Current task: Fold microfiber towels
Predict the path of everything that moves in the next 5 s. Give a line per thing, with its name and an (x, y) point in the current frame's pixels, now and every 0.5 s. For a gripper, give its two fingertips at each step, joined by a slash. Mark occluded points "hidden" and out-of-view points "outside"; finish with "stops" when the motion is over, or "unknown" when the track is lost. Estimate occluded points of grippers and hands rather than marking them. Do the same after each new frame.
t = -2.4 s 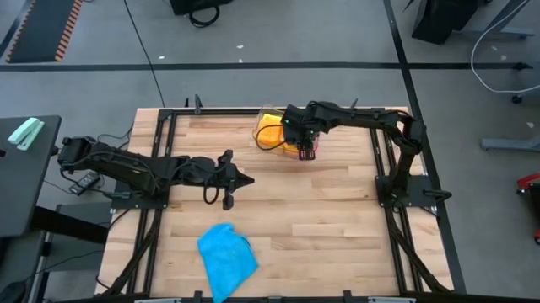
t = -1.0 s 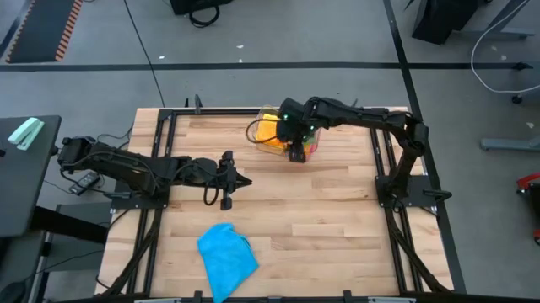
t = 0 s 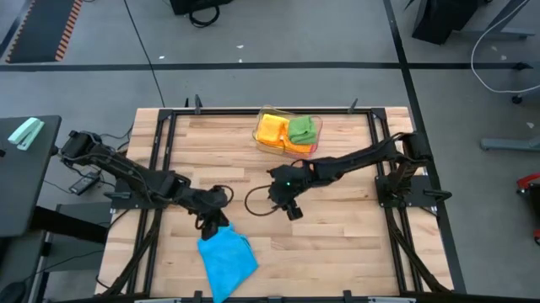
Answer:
blue microfiber towel: (226, 259) (226, 259) (226, 259) (226, 259) (226, 259) (237, 238) (251, 211) (240, 226) (238, 234) (237, 240) (237, 243)
robot's left gripper: (229, 222)/(229, 225) (235, 230)/(235, 235) (236, 238)/(236, 245) (239, 234)/(238, 242) (234, 235)/(233, 240) (241, 214)/(241, 215) (249, 201)/(249, 202) (238, 213)/(238, 214) (241, 201)/(241, 202) (241, 220)/(240, 226) (244, 236)/(243, 241)
robot's right gripper: (272, 208)/(268, 199) (272, 218)/(268, 208) (271, 215)/(268, 205) (272, 215)/(268, 205) (272, 215)/(268, 206) (273, 215)/(269, 206) (286, 211)/(282, 203) (301, 218)/(296, 210) (287, 219)/(282, 210) (283, 219)/(279, 210) (282, 220)/(277, 210)

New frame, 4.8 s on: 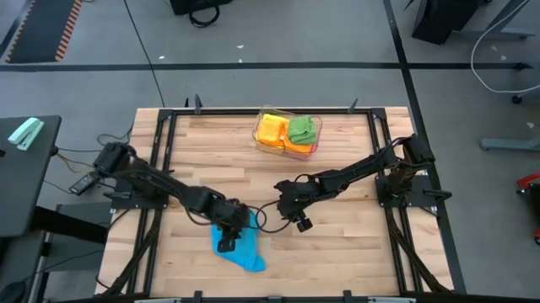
blue microfiber towel: (237, 243) (244, 241) (256, 238) (266, 226) (275, 214) (284, 202) (284, 204) stops
robot's left gripper: (241, 231)/(240, 237) (247, 241)/(246, 242) (257, 228)/(257, 228) (268, 213)/(268, 214) (285, 200)/(285, 201) (290, 187)/(290, 188) (291, 187)/(291, 188) (292, 189)/(292, 191) (293, 181)/(293, 182) stops
robot's right gripper: (282, 219)/(278, 210) (287, 219)/(283, 210) (287, 226)/(283, 217) (296, 227)/(293, 217) (301, 210)/(298, 199) (299, 204)/(297, 193) (300, 203)/(299, 187) (297, 209)/(297, 194) (295, 211)/(295, 196) (296, 205)/(297, 190) (301, 195)/(306, 182)

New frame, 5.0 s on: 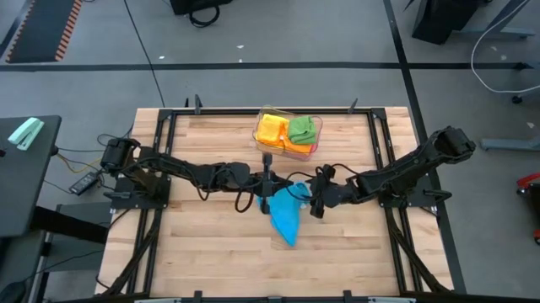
robot's left gripper: (294, 182)/(294, 183) (291, 178)/(291, 178) (284, 184)/(284, 186) (270, 197)/(270, 198) (271, 192)/(269, 196) (251, 197)/(251, 198) (233, 199)/(233, 200) (224, 191)/(224, 192) (218, 188)/(218, 188) stops
robot's right gripper: (301, 195)/(306, 182) (300, 186)/(305, 173) (297, 200)/(302, 187) (298, 209)/(302, 196) (286, 217)/(290, 204) (280, 223)/(282, 209) (287, 226)/(289, 211) (282, 217)/(285, 202) (284, 199)/(287, 184) (294, 194)/(296, 182) (293, 197)/(293, 197)

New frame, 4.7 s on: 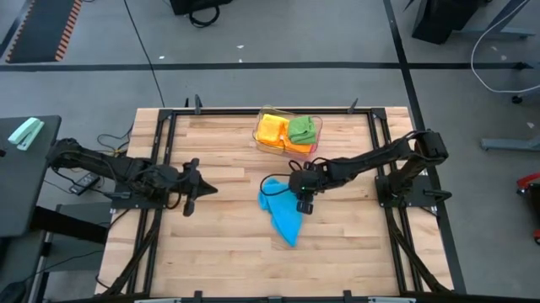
blue microfiber towel: (283, 207) (285, 210) (281, 206) (278, 203) (292, 216) (299, 221) (299, 221) (299, 221) (299, 221) (298, 220) (295, 214)
robot's right gripper: (296, 196)/(297, 189) (286, 193)/(286, 192) (276, 161)/(276, 160) (283, 191)/(283, 190) (312, 226)/(313, 221) (312, 218)/(314, 209) (287, 200)/(290, 189) (297, 196)/(299, 186) (309, 202)/(311, 193) (309, 199)/(309, 198) (298, 197)/(298, 197)

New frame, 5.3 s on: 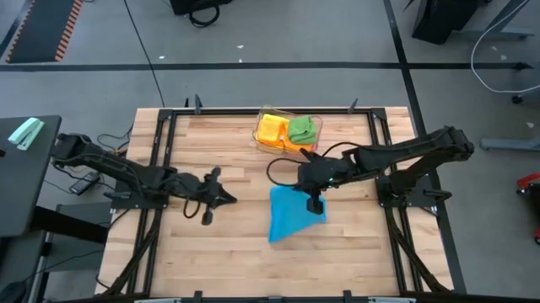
blue microfiber towel: (294, 210) (281, 172) (285, 184) (278, 194) (274, 190) (274, 201) (272, 215) (265, 236) (254, 239) (245, 230) (239, 227)
robot's left gripper: (237, 200)/(237, 202) (249, 194)/(248, 205) (250, 170)/(253, 183) (258, 183)/(259, 196) (263, 179)/(266, 191) (268, 185)/(270, 194) (268, 196)/(268, 196) (234, 231)/(233, 232) (219, 242)/(217, 244) (214, 237)/(213, 238) (202, 235)/(201, 236)
robot's right gripper: (293, 190)/(293, 189) (289, 159)/(289, 159) (287, 167)/(287, 166) (279, 170)/(279, 169) (278, 170)/(278, 169) (275, 181)/(275, 180) (283, 203)/(283, 203) (298, 239)/(298, 238) (287, 202)/(287, 202) (268, 189)/(268, 187) (271, 186)/(273, 175)

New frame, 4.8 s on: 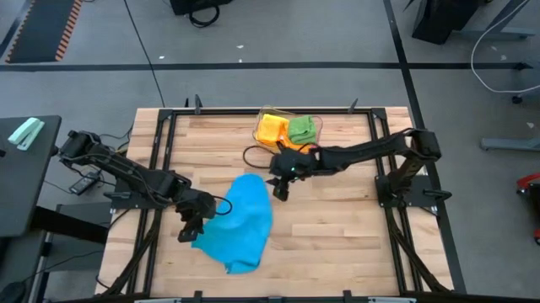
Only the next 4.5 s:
blue microfiber towel: (239, 226) (238, 227) (238, 227) (238, 227) (242, 227) (254, 223) stops
robot's left gripper: (203, 233)/(203, 234) (203, 236)/(203, 237) (204, 229)/(201, 239) (201, 237)/(198, 245) (200, 237)/(199, 244) (212, 241)/(209, 248) (218, 247)/(214, 253) (223, 254)/(217, 262) (226, 255)/(221, 263) (224, 259)/(224, 260)
robot's right gripper: (265, 182)/(268, 173) (269, 213)/(268, 201) (260, 237)/(258, 225) (251, 255)/(249, 243) (255, 261)/(252, 249) (287, 234)/(284, 222) (275, 254)/(271, 241) (276, 252)/(274, 239) (274, 252)/(272, 239) (270, 256)/(267, 243)

